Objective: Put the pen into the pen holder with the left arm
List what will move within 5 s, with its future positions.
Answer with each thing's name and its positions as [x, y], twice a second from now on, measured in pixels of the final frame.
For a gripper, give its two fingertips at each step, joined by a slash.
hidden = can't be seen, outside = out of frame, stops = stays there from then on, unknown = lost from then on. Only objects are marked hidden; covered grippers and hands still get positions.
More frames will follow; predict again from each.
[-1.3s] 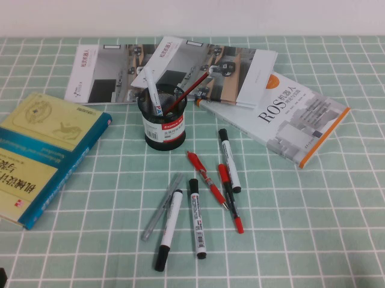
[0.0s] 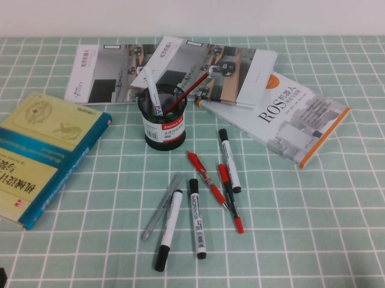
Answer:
translucent gray pen: [162, 207] [162, 207] [162, 207] [162, 207] [162, 207] [162, 207] [162, 207] [166, 207] [167, 167] [163, 116] [159, 64]
black robot gripper: outside outside outside outside [182, 206]/[156, 200] [184, 208]/[158, 204] [189, 212]/[160, 209] [176, 213]/[165, 212] [171, 172]/[161, 169] [168, 123]/[158, 120] [165, 73]/[155, 72]

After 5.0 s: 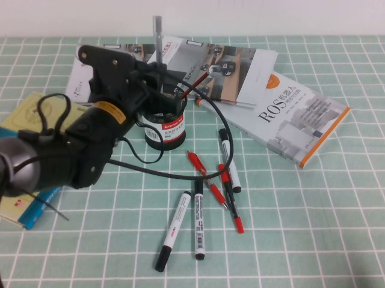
translucent gray pen: [159, 64] [160, 80] [161, 95] [161, 105] stops
black robot gripper: [165, 73]/[155, 72] [166, 81]/[153, 79] [168, 89]/[152, 86] [156, 93]/[139, 77] [137, 91]/[119, 58] outside outside outside outside outside outside

